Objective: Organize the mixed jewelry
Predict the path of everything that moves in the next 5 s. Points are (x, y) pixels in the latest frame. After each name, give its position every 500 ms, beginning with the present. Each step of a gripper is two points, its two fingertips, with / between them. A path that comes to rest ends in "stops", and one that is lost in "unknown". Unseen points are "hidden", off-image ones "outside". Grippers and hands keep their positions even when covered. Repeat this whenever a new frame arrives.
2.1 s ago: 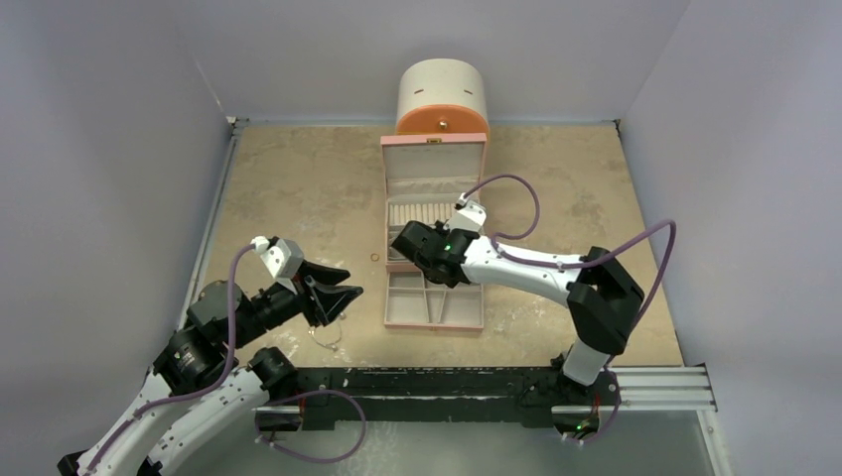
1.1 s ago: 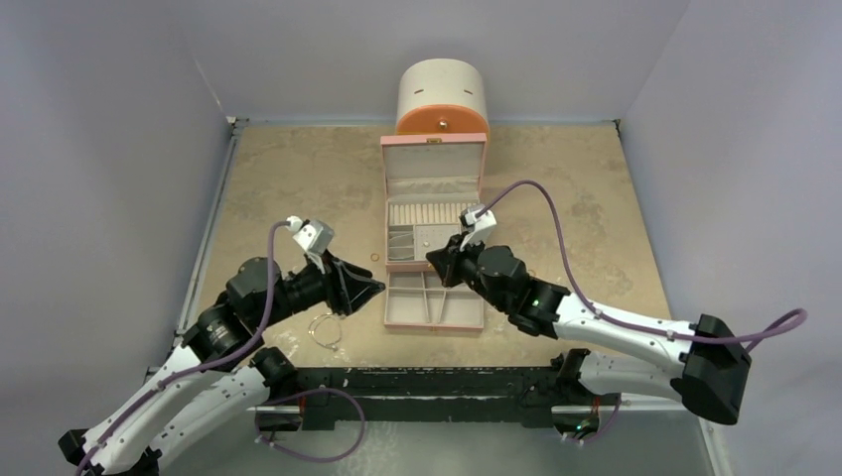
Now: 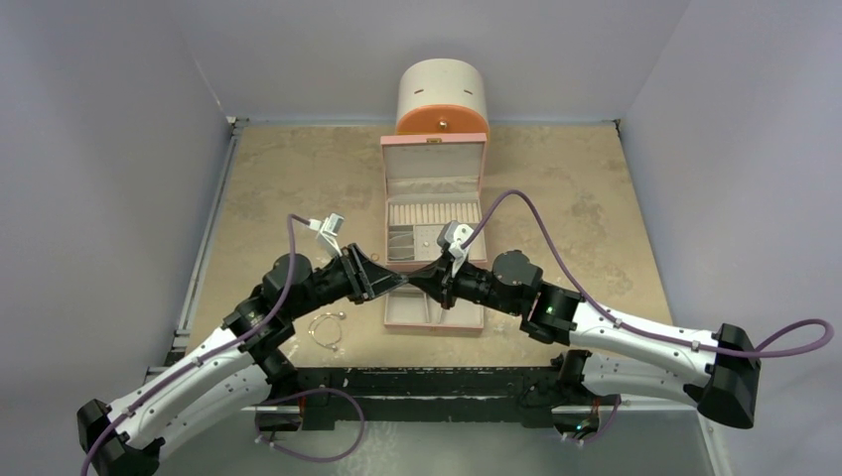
robot's left gripper: (401, 278)/(406, 276) (403, 277)/(406, 276) (402, 279)/(405, 279) (404, 280)/(405, 280) (404, 281)/(405, 281) (403, 279)/(403, 279) (383, 270)/(387, 270) (325, 246)/(338, 248) (295, 251)/(311, 255) (304, 256)/(321, 260) (304, 256)/(320, 260)
robot's right gripper: (406, 277)/(406, 277) (405, 276)/(405, 276) (405, 277)/(405, 277) (405, 277)/(405, 277) (405, 277)/(406, 275) (407, 281)/(411, 273) (412, 294)/(416, 286) (390, 336)/(396, 325) (371, 371)/(369, 353) (347, 378)/(343, 360) (345, 382)/(342, 369)

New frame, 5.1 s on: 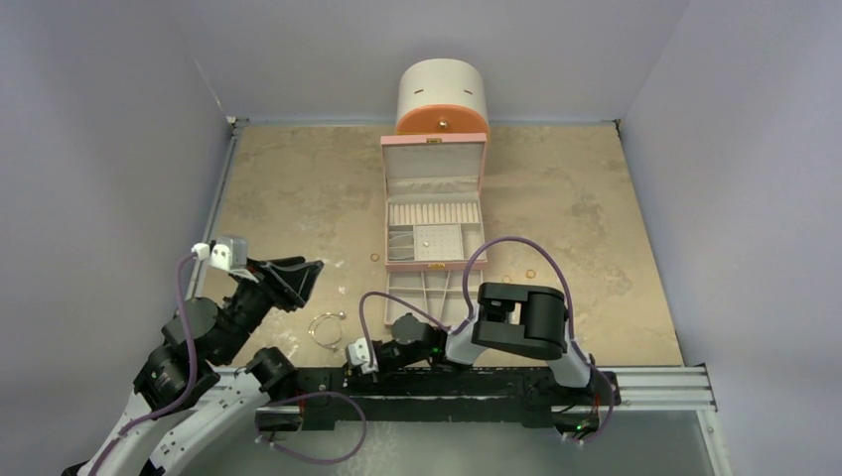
small gold stud earring: (347, 372) (354, 365) (367, 351) (389, 330) (410, 310) hidden hidden hidden hidden hidden hidden
robot's left gripper: (304, 256)/(320, 260) (304, 256)/(321, 260) (314, 256)/(330, 261) (366, 265)/(379, 270) (390, 268)/(399, 271) (357, 251)/(372, 256) (351, 254)/(368, 262) stops
robot's right gripper: (345, 382)/(341, 370) (344, 378)/(344, 378) (365, 362)/(365, 362) (391, 327)/(391, 327) (418, 284)/(418, 284) (442, 240)/(442, 240) (437, 242)/(445, 238) (442, 233)/(449, 230) (445, 243)/(451, 240) stops

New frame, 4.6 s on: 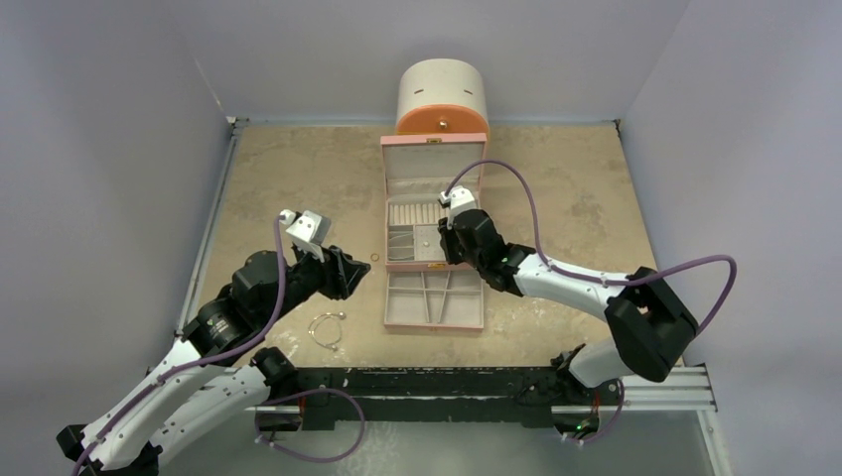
small gold stud earring: hidden hidden hidden hidden (429, 250) (409, 265) (389, 268) stops
robot's left gripper: (353, 256)/(369, 264) (353, 256)/(369, 264) (353, 256)/(369, 264) (361, 257)/(377, 264) (393, 246)/(395, 251) (395, 251)/(381, 261) (389, 258)/(373, 269) stops
robot's right gripper: (442, 242)/(445, 240) (441, 242)/(443, 242) (440, 242)/(440, 242) (434, 230)/(434, 230) (432, 247)/(432, 247) (412, 263)/(412, 263) (389, 264)/(389, 264) stops

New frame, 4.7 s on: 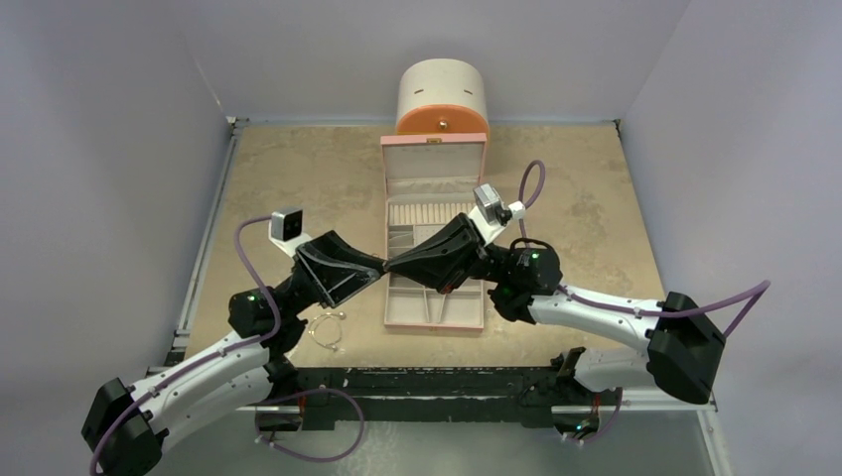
small gold stud earring: (383, 268) (382, 270) (382, 272) (385, 273) (388, 272) (392, 269) (399, 263) (417, 249) hidden hidden hidden
robot's left gripper: (389, 263)/(378, 271) (391, 263)/(379, 271) (390, 263)/(380, 272) (389, 265)/(385, 268) (389, 265)/(387, 266) (390, 263)/(389, 265) (394, 261)/(392, 262) (426, 236)/(427, 236) (430, 249)/(432, 250) stops
robot's right gripper: (388, 264)/(388, 264) (386, 265)/(386, 265) (386, 270)/(386, 270) (387, 270)/(387, 270) (389, 270)/(389, 269) (398, 277)/(394, 266) (414, 274)/(411, 257) (454, 260)/(461, 247) (467, 272)/(478, 264) (469, 278)/(481, 269) (469, 279)/(480, 270)

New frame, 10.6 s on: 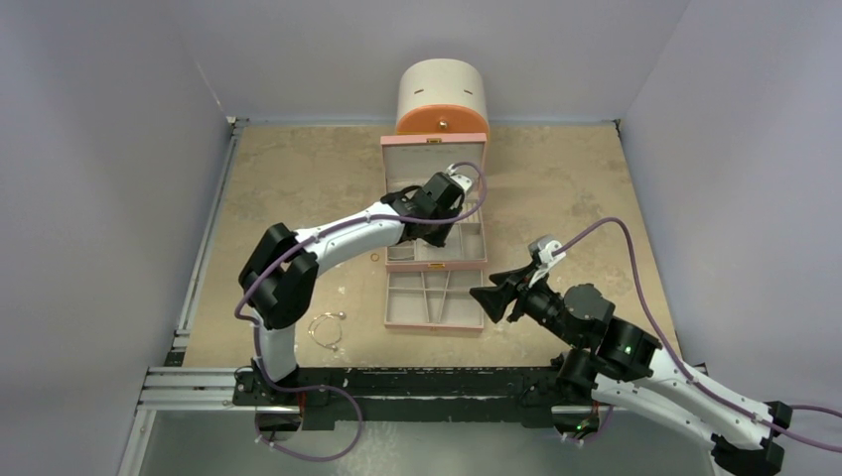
robot's left gripper: (435, 233)/(442, 236) (415, 196)/(424, 200) (376, 228)/(386, 232) (361, 245)/(372, 249) stops
robot's right gripper: (470, 288)/(487, 276) (499, 288)/(519, 286) (509, 275)/(526, 278) (497, 269)/(505, 269) (499, 270)/(504, 270) (501, 276)/(505, 277) (501, 274)/(503, 274) (500, 280)/(500, 280) (498, 276)/(504, 277) (507, 286)/(515, 289) (510, 282)/(516, 286)

